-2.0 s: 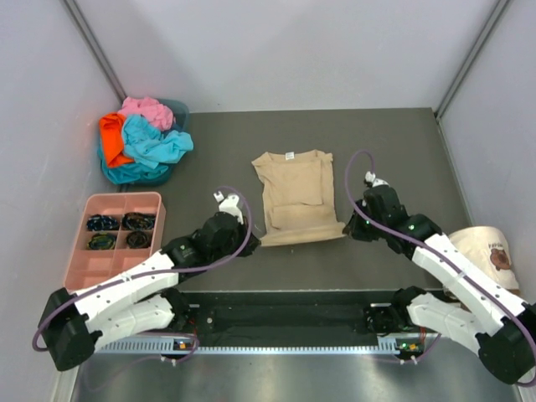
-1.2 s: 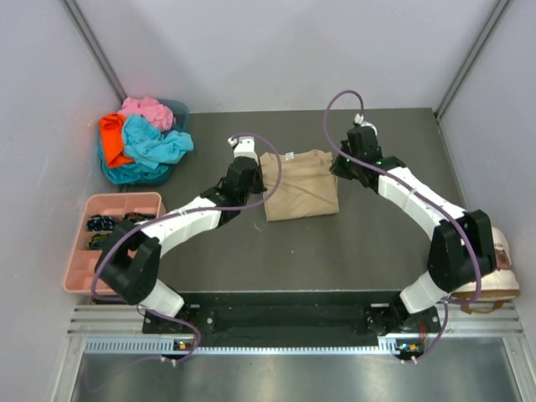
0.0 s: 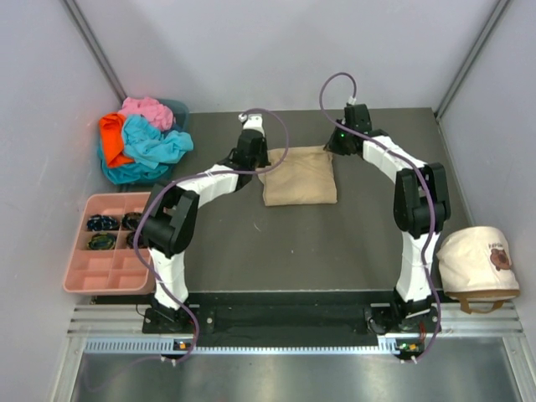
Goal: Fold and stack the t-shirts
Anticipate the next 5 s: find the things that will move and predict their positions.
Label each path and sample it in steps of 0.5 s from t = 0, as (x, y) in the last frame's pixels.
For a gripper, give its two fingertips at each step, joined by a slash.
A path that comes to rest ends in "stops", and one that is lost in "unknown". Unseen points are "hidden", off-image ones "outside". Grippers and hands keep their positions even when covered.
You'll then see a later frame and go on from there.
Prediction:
robot's left gripper: (264, 154)/(264, 154) (262, 153)/(262, 153) (242, 144)/(263, 143) (246, 144)/(268, 143) (289, 176)/(304, 177) (286, 199)/(301, 199) (287, 199)/(301, 200) (286, 199)/(300, 199) (286, 199)/(301, 199) (300, 181)/(316, 182) (283, 161)/(301, 163)
robot's right gripper: (326, 148)/(326, 148) (325, 145)/(327, 146) (333, 133)/(354, 144) (325, 130)/(344, 139) (315, 135)/(329, 144) (301, 136)/(314, 145) (291, 145)/(302, 155) (296, 138)/(306, 150) (311, 119)/(322, 131) (335, 112)/(352, 124) (340, 151)/(361, 163)

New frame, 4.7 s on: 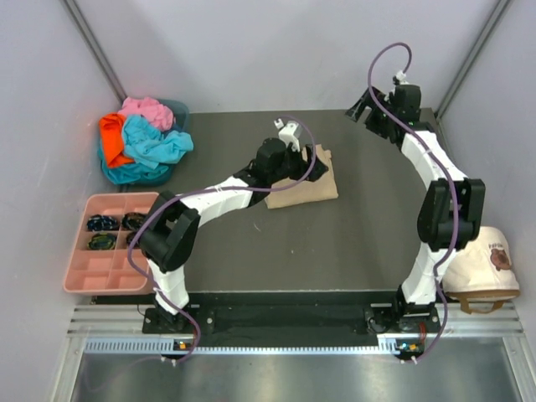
beige t-shirt: (299, 177) (299, 177) (299, 177) (299, 177) (299, 177) (299, 177) (300, 176) (312, 169) (331, 159) (363, 149) (390, 144)
robot's left gripper: (309, 165)/(326, 168) (263, 169)/(282, 169) (258, 188)/(277, 189) (250, 184)/(268, 185) (251, 183)/(269, 184) (253, 181)/(271, 182) (253, 181)/(271, 182) (244, 192)/(265, 191) (239, 193)/(262, 190) (237, 201)/(259, 199) (240, 200)/(262, 198)
robot's right gripper: (346, 115)/(366, 126) (332, 158)/(352, 169) (326, 166)/(346, 175) (324, 163)/(342, 172) (320, 164)/(336, 173) (310, 165)/(327, 173) (319, 176)/(319, 176) (326, 171)/(326, 171) (358, 156)/(358, 156) (389, 151)/(389, 151) (417, 142)/(417, 142)

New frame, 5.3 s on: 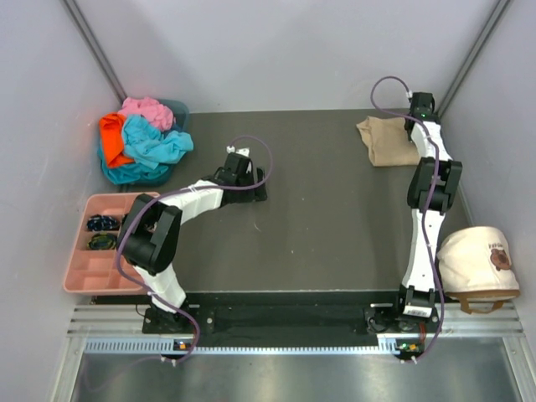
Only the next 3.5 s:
beige t-shirt: (397, 142) (407, 139) (421, 137) stops
robot's left gripper: (244, 198)/(266, 196) (245, 196)/(267, 194) (246, 197)/(268, 195) (248, 198)/(269, 196) (249, 199)/(270, 196) (249, 196)/(271, 194) (230, 175)/(256, 173) (191, 199)/(219, 192)
robot's right gripper: (422, 140)/(422, 140) (433, 137)/(433, 137) (446, 139)/(446, 139) (442, 138)/(443, 138) (432, 133)/(459, 131) (397, 111)/(425, 110) (343, 122)/(372, 124) (337, 178)/(367, 178)

